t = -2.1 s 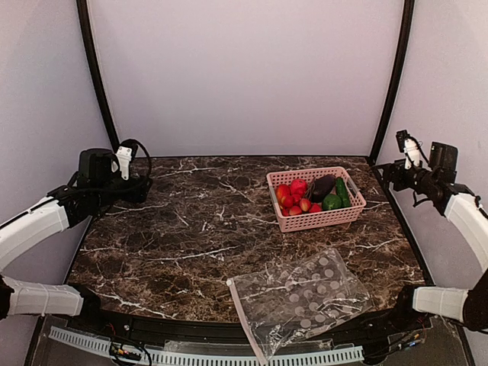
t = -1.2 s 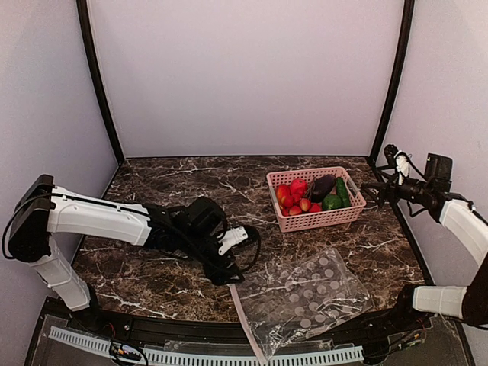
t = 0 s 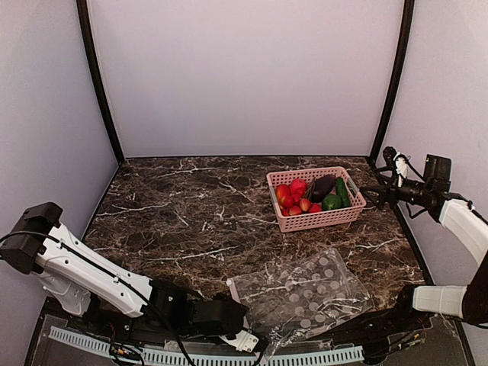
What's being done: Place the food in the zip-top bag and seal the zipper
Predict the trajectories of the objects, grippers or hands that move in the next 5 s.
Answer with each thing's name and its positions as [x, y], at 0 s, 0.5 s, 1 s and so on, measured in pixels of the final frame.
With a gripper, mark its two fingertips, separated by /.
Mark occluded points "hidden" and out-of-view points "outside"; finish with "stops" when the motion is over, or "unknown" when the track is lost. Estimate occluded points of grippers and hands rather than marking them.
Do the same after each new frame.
clear dotted zip-top bag: [297, 300] [300, 298] [275, 277] [230, 239] [187, 195] [210, 189] [232, 186] [237, 190] [241, 189] [243, 189] [247, 186]
pink plastic basket: [316, 199] [316, 199] [316, 199] [316, 199] [316, 199] [327, 219] [336, 236] [337, 236] [341, 235] [331, 231] [330, 231]
purple eggplant: [322, 188] [322, 188] [322, 188] [322, 188] [322, 188] [336, 218] [349, 244] [350, 244] [354, 242] [341, 241] [339, 242]
bunch of red lychees: [300, 204] [300, 204] [300, 204] [300, 204] [300, 204] [309, 215] [317, 224] [318, 225] [321, 225] [313, 218] [312, 218]
round red tomato: [298, 188] [298, 188] [298, 188] [298, 188] [298, 188] [325, 208] [348, 226] [348, 225] [351, 224] [344, 224] [343, 224]
orange-red mango: [284, 194] [284, 194] [284, 194] [284, 194] [284, 194] [310, 204] [332, 213] [333, 213] [334, 212] [330, 209] [329, 209]
green avocado: [332, 204] [332, 204] [332, 204] [332, 204] [332, 204] [329, 231] [326, 255] [328, 256] [334, 255] [317, 249] [314, 249]
green cucumber: [342, 193] [342, 193] [342, 193] [342, 193] [342, 193] [345, 232] [348, 265] [350, 265] [357, 263] [336, 260] [335, 261]
robot's left gripper: [248, 308]/[239, 323] [253, 311]/[250, 316] [242, 276]/[243, 277] [128, 153]/[129, 154] [132, 156]/[132, 156] [173, 169]/[173, 169] [210, 208]/[211, 208] [217, 218]/[218, 218] [223, 220]/[223, 220] [231, 219]/[232, 219] [245, 203]/[245, 203]
robot's right gripper: [361, 189]/[374, 172] [361, 190]/[373, 173] [361, 183]/[373, 170] [353, 188]/[358, 178] [334, 215]/[337, 203] [322, 251]/[320, 238] [332, 192]/[338, 184] [348, 207]/[355, 201] [353, 204]/[353, 204] [346, 205]/[352, 206] [322, 174]/[329, 169]

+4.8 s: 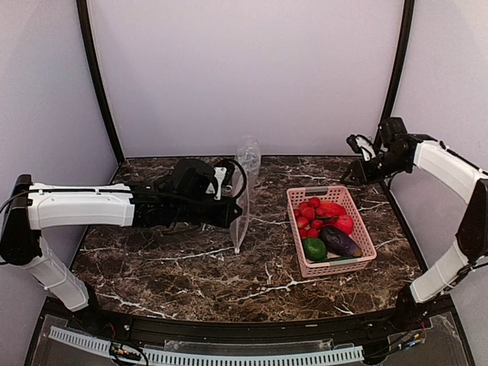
clear dotted zip-top bag: [246, 186] [249, 185] [246, 182] [246, 181] [240, 176] [242, 175] [234, 174] [228, 170] [232, 193] [243, 199] [245, 197]
robot's left gripper: [240, 212]/[241, 212] [255, 185]/[256, 185] [249, 177]/[249, 177] [239, 185]/[240, 185] [213, 177]/[233, 174] [227, 177]/[244, 174] [215, 178]/[216, 178] [210, 169]/[211, 169] [223, 194]/[223, 194] [236, 208]/[237, 209] [234, 204]/[235, 204]
robot's right gripper: [341, 182]/[350, 180] [281, 174]/[286, 165] [252, 178]/[256, 173] [254, 170]/[255, 170] [246, 171]/[246, 170] [248, 169]/[248, 168] [263, 162]/[264, 162] [264, 166]/[271, 163] [327, 190]/[336, 177] [337, 235]/[345, 221] [336, 242]/[344, 228]

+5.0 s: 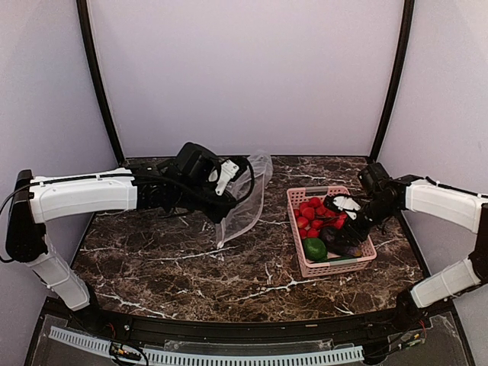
clear dotted zip-top bag: [246, 197] [246, 197] [246, 197] [247, 198] [255, 187] [267, 161] [276, 166] [267, 185] [254, 181] [216, 166] [215, 196]
purple eggplant: [339, 242] [338, 241] [339, 230] [339, 202] [328, 152] [296, 113] [270, 113] [265, 139] [258, 218] [217, 194] [193, 215]
robot's left gripper: [234, 204]/[235, 204] [235, 204]/[235, 205] [235, 204]/[235, 205] [234, 204]/[235, 204] [247, 189]/[248, 189] [260, 161]/[261, 161] [270, 159]/[271, 159] [268, 162]/[269, 161] [258, 165]/[258, 165] [219, 142]/[220, 142] [214, 194]/[215, 194]
robot's right gripper: [336, 242]/[343, 228] [332, 245]/[340, 231] [331, 249]/[342, 232] [339, 230]/[348, 213] [333, 163]/[335, 144] [305, 113]/[300, 103] [274, 113]/[270, 104] [269, 125]/[270, 112] [274, 125]/[281, 112] [310, 144]/[322, 131] [330, 200]/[338, 187]

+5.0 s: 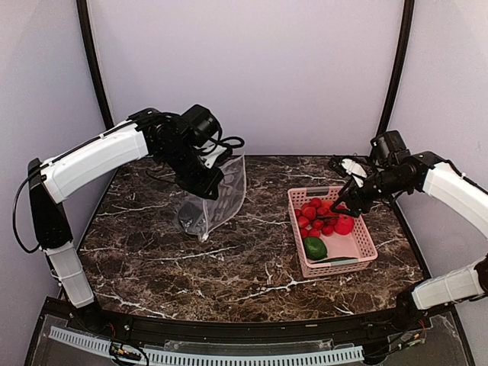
clear dotted zip-top bag: [215, 198] [211, 188] [210, 188] [212, 190] [214, 194] [215, 197] [216, 200] [219, 199] [224, 196] [227, 199] [227, 201]
purple eggplant: [191, 217] [191, 214] [191, 214] [191, 214] [192, 215] [193, 216] [194, 216] [197, 214] [200, 214] [206, 216] [208, 217]
bunch of red lychees: [314, 218] [314, 218] [314, 218] [314, 218] [314, 218] [315, 219] [316, 220] [323, 195] [299, 164] [279, 162] [274, 176]
robot's left gripper: [215, 197]/[216, 197] [213, 187]/[214, 188] [211, 185]/[212, 186] [213, 190]/[214, 190] [215, 195]/[216, 195] [217, 197]/[218, 197] [220, 198]/[220, 199] [227, 196]/[227, 196] [236, 190]/[237, 191] [242, 189]/[243, 189] [244, 190]/[244, 190]
robot's right gripper: [332, 208]/[340, 195] [334, 218]/[342, 206] [333, 221]/[340, 211] [334, 220]/[337, 217] [332, 219]/[334, 216] [330, 219]/[332, 216] [334, 214]/[334, 213] [346, 190]/[347, 189] [336, 158]/[337, 157] [319, 156]/[319, 155] [307, 166]/[307, 165]

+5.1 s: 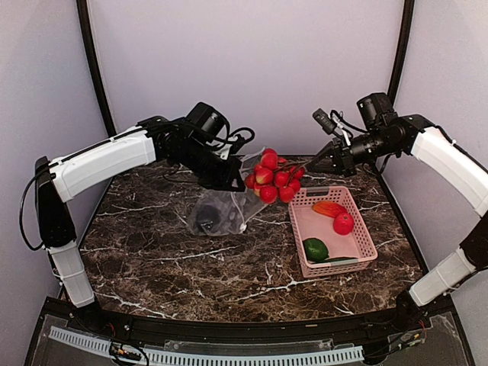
clear dotted zip-top bag: [227, 201] [227, 201] [225, 202] [220, 206] [221, 206] [220, 205] [226, 203] [229, 206] [228, 209] [230, 207] [236, 207]
purple eggplant: [208, 217] [208, 217] [206, 218] [200, 220] [199, 220] [202, 211] [212, 206] [215, 210] [212, 214] [212, 213] [218, 219]
bunch of red lychees: [274, 178] [266, 184] [259, 188] [257, 197] [253, 202] [242, 215] [246, 210] [260, 211] [259, 221] [262, 215] [264, 217]
robot's left gripper: [244, 190]/[244, 190] [246, 188]/[246, 188] [246, 189]/[247, 189] [242, 189]/[243, 189] [250, 191]/[251, 191] [252, 191]/[253, 191] [252, 189]/[253, 189] [256, 195]/[257, 195] [255, 194]/[255, 194] [255, 187]/[255, 187] [258, 187]/[258, 187]
robot's right gripper: [308, 168]/[308, 167] [293, 179]/[294, 178] [273, 172]/[273, 171] [279, 187]/[279, 186] [266, 179]/[266, 178] [254, 201]/[254, 200] [255, 195]/[256, 194] [255, 175]/[257, 174] [284, 161]/[292, 156] [289, 204]/[292, 188] [282, 223]/[279, 203]

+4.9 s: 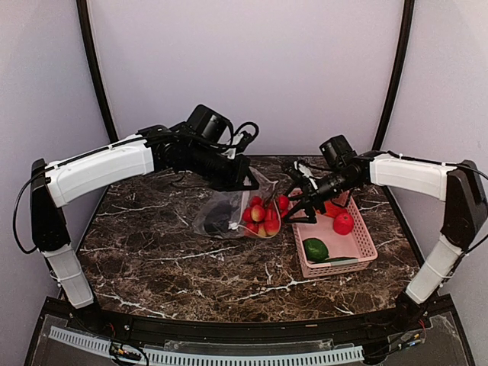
clear dotted zip-top bag: [236, 207] [236, 209] [235, 209] [234, 207] [235, 207] [231, 209] [230, 209] [216, 212] [204, 224] [198, 226] [193, 226]
purple eggplant: [218, 218] [220, 222] [219, 217] [219, 214] [219, 214] [219, 214] [218, 217] [209, 227] [201, 240] [192, 242] [189, 242]
bunch of red lychees: [265, 216] [256, 223] [257, 222] [254, 220] [255, 218] [255, 206] [248, 213] [258, 203] [241, 213] [239, 220] [236, 224]
robot's left gripper: [257, 187]/[258, 187] [258, 187]/[258, 187] [255, 189]/[255, 189] [251, 186]/[252, 186] [250, 186]/[250, 186] [247, 190]/[247, 190] [252, 189]/[253, 189] [253, 188]/[254, 188] [252, 192]/[252, 192] [248, 198]/[248, 198] [240, 201]/[240, 201]
robot's right gripper: [284, 220]/[283, 200] [278, 218]/[269, 206] [274, 226]/[271, 215] [272, 223]/[270, 217] [272, 219]/[271, 213] [269, 198]/[267, 194] [256, 206]/[256, 201] [262, 189]/[267, 186] [249, 202]/[255, 201] [261, 171]/[273, 166] [287, 149]/[297, 136]

